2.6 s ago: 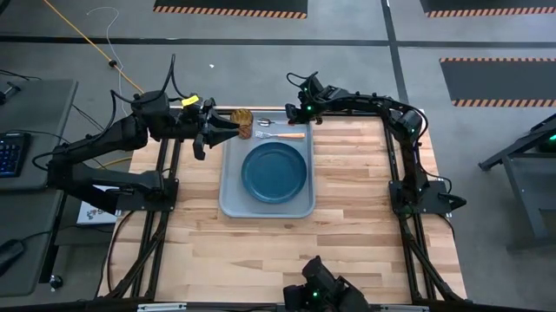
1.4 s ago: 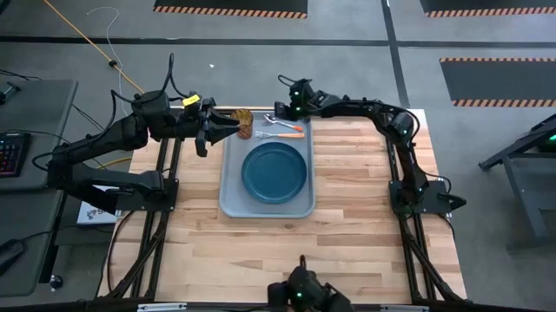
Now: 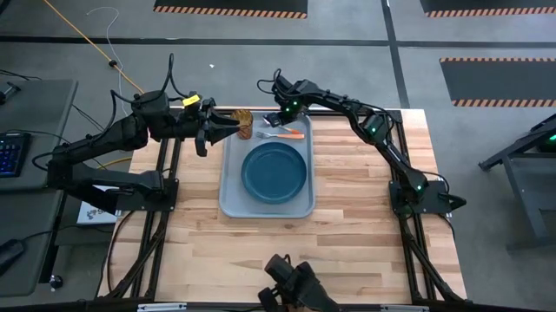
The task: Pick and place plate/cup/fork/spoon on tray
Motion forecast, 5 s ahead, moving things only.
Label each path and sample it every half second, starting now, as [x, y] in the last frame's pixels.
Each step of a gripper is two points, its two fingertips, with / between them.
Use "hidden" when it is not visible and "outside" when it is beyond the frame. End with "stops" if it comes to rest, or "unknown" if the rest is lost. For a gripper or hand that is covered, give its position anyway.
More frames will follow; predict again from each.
robot's left gripper: [239, 122]/[239, 128] [239, 122]/[239, 128] [239, 121]/[239, 126] [239, 119]/[239, 125] [239, 119]/[239, 125] [238, 119]/[239, 125] [244, 115]/[246, 120] [273, 99]/[273, 99] [277, 117]/[277, 117] [268, 118]/[268, 118] [267, 119]/[267, 119]
robot's right gripper: [281, 125]/[281, 125] [277, 128]/[277, 128] [266, 118]/[266, 118] [263, 118]/[263, 118] [264, 117]/[264, 117] [256, 113]/[256, 113] [290, 91]/[290, 91] [330, 88]/[330, 88] [337, 118]/[337, 118] [330, 122]/[330, 122] [326, 121]/[326, 121]

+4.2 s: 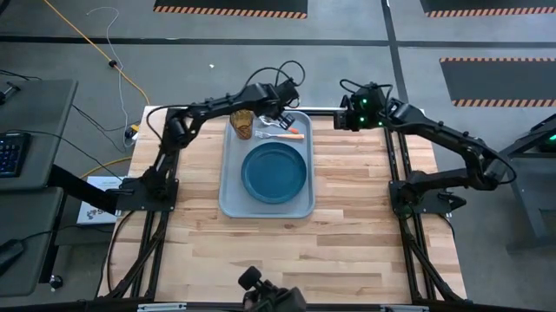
robot's left gripper: [274, 109]/[274, 109] [267, 119]/[267, 119] [265, 119]/[265, 119] [261, 118]/[261, 118] [260, 120]/[260, 120] [259, 126]/[259, 126] [266, 116]/[266, 116] [263, 113]/[263, 113] [260, 121]/[260, 121] [266, 111]/[266, 111] [280, 99]/[280, 99]
robot's right gripper: [334, 124]/[334, 124] [327, 121]/[327, 121] [326, 121]/[326, 121] [326, 122]/[326, 122] [325, 119]/[325, 119] [324, 118]/[324, 118] stops

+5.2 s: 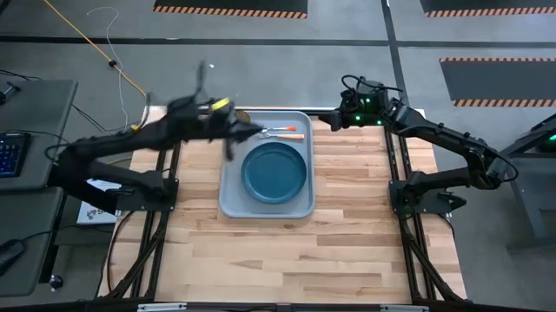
robot's left gripper: [264, 126]/[264, 126] [227, 144]/[227, 144] [225, 162]/[225, 162] [217, 160]/[217, 160] [214, 164]/[214, 164] [207, 161]/[207, 161] [203, 158]/[203, 158] [204, 155]/[204, 155] [205, 145]/[205, 145] [197, 156]/[197, 156] [214, 163]/[214, 163]
robot's right gripper: [319, 118]/[319, 118] [313, 115]/[313, 115] [333, 130]/[333, 130] [335, 130]/[335, 130] [335, 129]/[335, 129] [335, 129]/[335, 129] [348, 131]/[348, 131] [349, 128]/[349, 128] stops

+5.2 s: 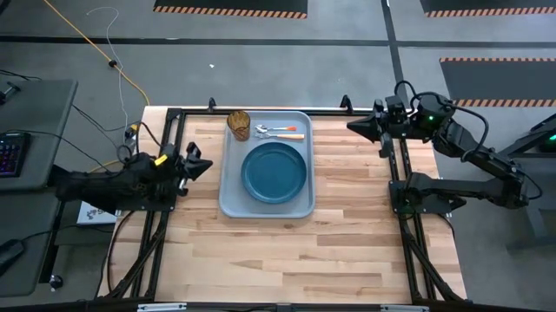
robot's left gripper: [213, 164]/[213, 164] [218, 182]/[218, 182] stops
robot's right gripper: [348, 125]/[348, 125] [348, 129]/[348, 129] [348, 131]/[348, 131] [351, 138]/[351, 138] [351, 164]/[351, 164] [373, 151]/[373, 151] [361, 155]/[361, 155] [352, 165]/[352, 165] [348, 173]/[348, 173] stops

